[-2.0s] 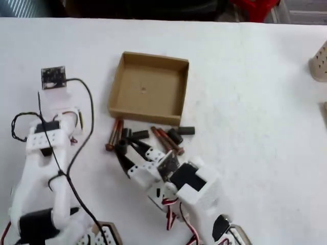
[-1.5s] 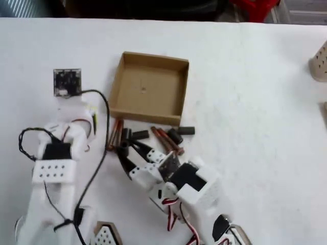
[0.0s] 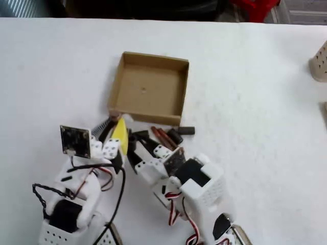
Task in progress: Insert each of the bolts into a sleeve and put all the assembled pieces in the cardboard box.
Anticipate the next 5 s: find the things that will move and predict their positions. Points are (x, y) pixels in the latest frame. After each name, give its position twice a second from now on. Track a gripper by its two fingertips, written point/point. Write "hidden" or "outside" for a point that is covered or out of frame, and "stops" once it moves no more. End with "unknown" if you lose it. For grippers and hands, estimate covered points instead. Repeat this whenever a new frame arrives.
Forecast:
rusty bolt: (114, 121) (122, 124) (123, 121) (124, 121) (125, 121) (127, 120) (128, 123) (129, 131) (131, 139) (134, 143) (133, 142)
left gripper: (112, 117)/(122, 118) (118, 121)/(130, 121) (119, 119)/(131, 118) (120, 118)/(132, 118) (121, 119)/(133, 119) (122, 118)/(134, 118) (123, 121)/(135, 121) (124, 130)/(136, 131) (126, 138)/(142, 141) (128, 142)/(152, 149) (121, 139)/(147, 149)

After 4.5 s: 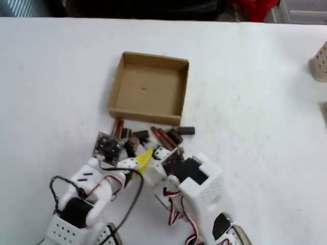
rusty bolt: (134, 143) (133, 142) (132, 142) (141, 138) (149, 133) (160, 125) (171, 115) (177, 101) (176, 86) (177, 87) (179, 95)
black sleeve: (132, 146) (131, 145) (131, 145) (140, 141) (149, 137) (160, 129) (171, 119) (177, 106) (176, 88) hidden hidden
left gripper: (128, 142)/(152, 149) (121, 139)/(147, 149) (85, 123)/(113, 123) (74, 130)/(96, 131) (64, 136)/(78, 139) (60, 140)/(71, 143) (60, 141)/(72, 144) (60, 141)/(73, 144) (61, 145)/(73, 146) (62, 150)/(74, 150) (62, 150)/(74, 150)
right gripper: (126, 149)/(138, 140) (126, 148)/(137, 139) (125, 146)/(137, 138) (133, 141)/(146, 133) (142, 135)/(155, 129) (152, 126)/(166, 121) (164, 115)/(177, 112) (169, 100)/(183, 98) (169, 85)/(182, 83) (172, 83)/(183, 81) (173, 89)/(185, 87)

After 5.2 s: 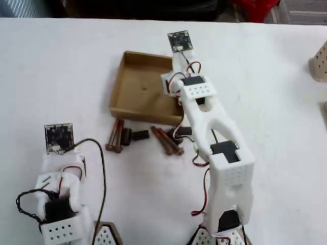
cardboard box: (150, 88) (150, 88) (150, 88) (150, 89) (151, 99) (152, 100) stops
rusty bolt: (179, 96) (180, 96) (180, 94) (180, 96) (181, 107) (182, 108) (184, 106) stops
black sleeve: hidden hidden (180, 86) (180, 88) (181, 100) (183, 101) (185, 99) stops
black sleeve: (140, 135) (140, 135) (140, 135) (140, 135) (137, 145) (135, 149) (135, 150) (135, 150) hidden hidden hidden
rusty bolt: (162, 141) (162, 141) (162, 141) (162, 141) (159, 153) (158, 158) (158, 158) (158, 158) (158, 158) (158, 158) hidden
rusty bolt: (171, 142) (171, 142) (171, 142) (171, 142) (167, 154) (166, 158) (166, 158) (166, 158) hidden hidden hidden
rusty bolt: (119, 136) (119, 136) (119, 136) (119, 136) (116, 142) (115, 145) stops
black sleeve: (126, 136) (126, 136) (126, 136) (126, 136) (123, 145) (122, 149) stops
black sleeve: (175, 136) (175, 136) hidden hidden hidden (174, 151) (174, 151) (174, 151) hidden hidden hidden
black sleeve: (186, 131) (186, 131) (186, 131) (186, 131) hidden hidden hidden hidden hidden (194, 141) (194, 141)
right gripper: (173, 89)/(185, 88) (173, 87)/(186, 85) (161, 114)/(170, 104) (158, 125)/(164, 111) (160, 140)/(163, 125) (161, 142)/(163, 127) (163, 142)/(164, 128) (166, 143)/(166, 130) (160, 148)/(160, 133) (147, 156)/(149, 140) (139, 156)/(141, 142)

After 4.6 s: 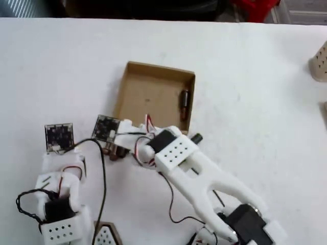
left gripper: (62, 150)/(74, 150) (62, 150)/(74, 150) (62, 150)/(74, 150) (62, 150)/(74, 150) (62, 150)/(74, 150) (62, 150)/(74, 150) (62, 150)/(74, 150) (66, 147)/(78, 148) (71, 143)/(83, 144) (96, 140)/(107, 144) (136, 141)/(144, 150)
right gripper: (144, 157)/(147, 141) (137, 156)/(140, 143) (135, 154)/(137, 142) (138, 150)/(141, 138) (141, 145)/(146, 135) (167, 133)/(175, 125) (209, 129)/(220, 126) (231, 136)/(242, 135) (247, 146)/(258, 146) (257, 151)/(268, 153) (257, 151)/(267, 153)

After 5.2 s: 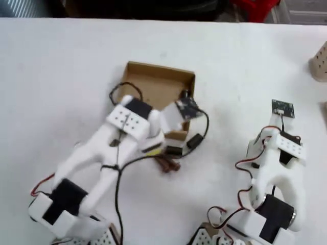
rusty bolt: (158, 158) (158, 158) (158, 158) hidden hidden (146, 158) (143, 158) (139, 158) (136, 158) stops
left gripper: (149, 142)/(155, 154) (150, 153)/(150, 171) (153, 156)/(150, 175) (159, 154)/(157, 175) (160, 153)/(160, 172) (153, 150)/(159, 162) (148, 148)/(156, 157) (144, 148)/(153, 156) (142, 148)/(150, 157) (139, 150)/(147, 162) (138, 151)/(147, 161)

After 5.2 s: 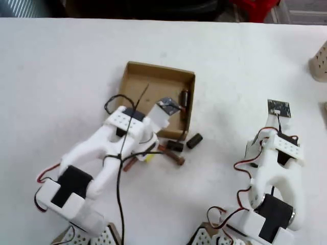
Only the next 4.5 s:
black sleeve: hidden hidden hidden hidden hidden hidden (202, 123) (181, 122) (177, 115) (174, 109)
rusty bolt: (136, 159) (136, 157) (136, 155) (136, 155) (133, 156) (124, 151) stops
left gripper: (139, 151)/(147, 160) (140, 148)/(148, 157) (140, 146)/(148, 154) (138, 148)/(145, 155) (134, 148)/(141, 156) (124, 144)/(132, 151) stops
right gripper: (254, 152)/(265, 154) (254, 152)/(265, 154) (254, 152)/(265, 154) (254, 152)/(265, 154) (250, 146)/(262, 148) (241, 129)/(252, 130) (196, 124)/(208, 121) (175, 122)/(188, 119) (171, 115)/(184, 113) (167, 108)/(181, 107)

